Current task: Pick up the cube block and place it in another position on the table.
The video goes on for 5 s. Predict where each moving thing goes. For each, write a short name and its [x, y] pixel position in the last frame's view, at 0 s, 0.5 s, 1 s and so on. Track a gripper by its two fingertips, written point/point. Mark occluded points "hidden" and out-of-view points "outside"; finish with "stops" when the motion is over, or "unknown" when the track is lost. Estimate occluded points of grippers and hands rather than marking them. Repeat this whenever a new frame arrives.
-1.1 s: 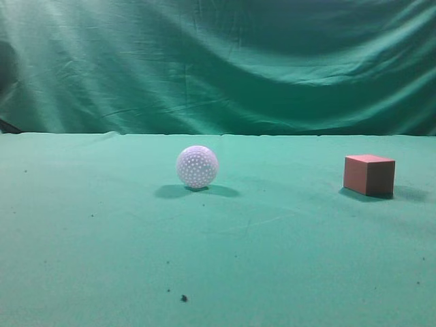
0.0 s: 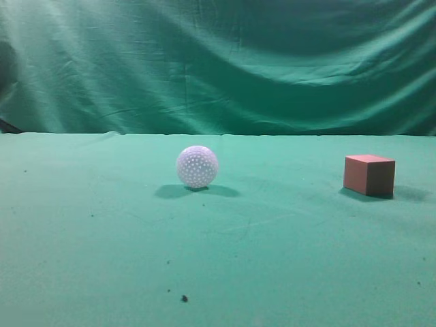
red cube block: [369, 175] [369, 175] [369, 175] [369, 175] [369, 175] [368, 161] [365, 135] [343, 114] [334, 148] stops
black robot gripper: outside outside outside outside [367, 91]/[429, 91] [363, 100]/[417, 100] [354, 119]/[394, 118] [332, 119]/[360, 118] [324, 152]/[351, 149] outside outside

